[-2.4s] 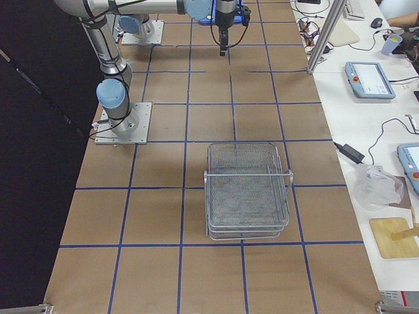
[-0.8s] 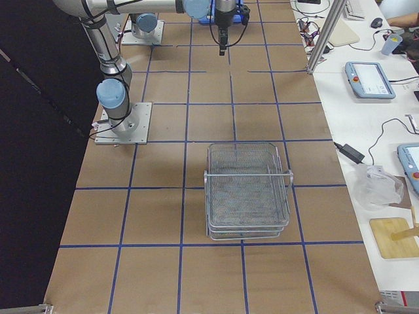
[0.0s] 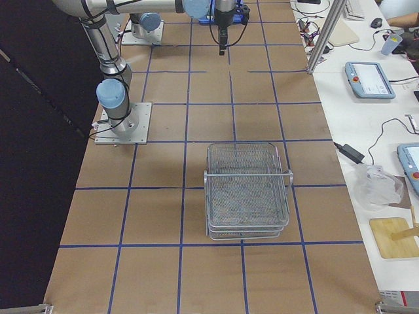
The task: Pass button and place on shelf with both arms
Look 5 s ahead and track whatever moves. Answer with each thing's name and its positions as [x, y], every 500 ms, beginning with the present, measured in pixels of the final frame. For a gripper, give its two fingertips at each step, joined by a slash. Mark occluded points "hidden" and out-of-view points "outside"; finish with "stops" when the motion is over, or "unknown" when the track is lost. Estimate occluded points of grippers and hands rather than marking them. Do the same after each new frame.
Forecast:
robot's left gripper: [225, 13]/[225, 19] [224, 16]/[224, 20] [227, 13]/[227, 16] [235, 11]/[232, 13] [241, 19]/[236, 21] [241, 32]/[235, 32] [239, 34]/[231, 34] [233, 34]/[225, 34] stops
robot's right gripper: [221, 42]/[222, 55] [221, 41]/[221, 54] [222, 38]/[222, 52] [224, 40]/[230, 53] [217, 32]/[233, 42] [210, 31]/[228, 39] [211, 34]/[231, 37] [210, 34]/[231, 33] [211, 32]/[232, 32] [212, 21]/[234, 22] [212, 21]/[233, 21]

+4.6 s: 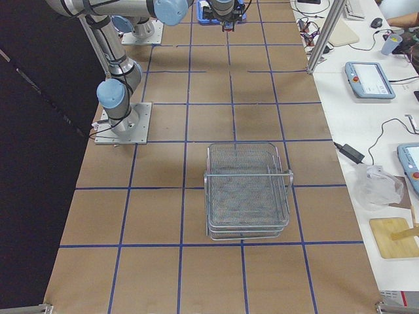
red and blue push button: [228, 26] [226, 25] [225, 23] [224, 22] [224, 21] [227, 32] [232, 45] [236, 58] [245, 97] [244, 134] [241, 151]
robot's left gripper: [231, 33]/[223, 33] [231, 33]/[222, 33] [229, 30]/[220, 30] [228, 29]/[219, 30] [228, 29]/[219, 29] [228, 27]/[219, 27] [234, 19]/[215, 21] [241, 3]/[223, 7] outside outside outside
robot's right gripper: [212, 20]/[233, 22] [212, 21]/[233, 21] [213, 21]/[234, 21] [212, 20]/[233, 19] [215, 20]/[230, 19] [219, 21]/[228, 20] [219, 22]/[228, 21] [230, 50]/[238, 51] [243, 100]/[252, 101] [239, 138]/[249, 140] [235, 152]/[244, 154]

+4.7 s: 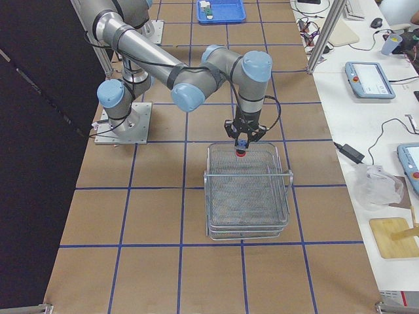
red and blue push button: [241, 148] [241, 154] [242, 159] stops
robot's right gripper: [236, 147]/[245, 149] [235, 154]/[244, 157] [237, 158]/[246, 160] [232, 154]/[251, 159] [234, 140]/[255, 145] [235, 81]/[254, 86] [230, 47]/[244, 55] [235, 41]/[243, 52] [232, 42]/[235, 54] [232, 41]/[233, 53] [232, 38]/[232, 51]

